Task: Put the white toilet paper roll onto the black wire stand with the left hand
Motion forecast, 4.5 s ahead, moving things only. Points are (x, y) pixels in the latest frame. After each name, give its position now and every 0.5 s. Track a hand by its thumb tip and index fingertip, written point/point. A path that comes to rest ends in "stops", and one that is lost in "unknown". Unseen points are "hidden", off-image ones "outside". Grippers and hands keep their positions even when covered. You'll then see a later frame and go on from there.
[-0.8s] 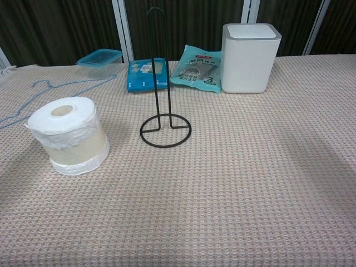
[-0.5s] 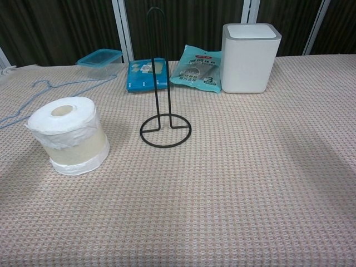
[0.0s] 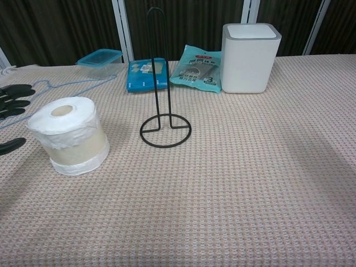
white toilet paper roll: (70, 136) (71, 135) (75, 133) (75, 125) (67, 65) (60, 8) (147, 0) (154, 0) (157, 12) (160, 74)
black robot hand: (25, 140)/(31, 86) (50, 142)/(53, 94) (65, 138)/(67, 97) (66, 127)/(68, 89) (47, 61)/(53, 42) (31, 0)/(39, 0) outside outside outside outside

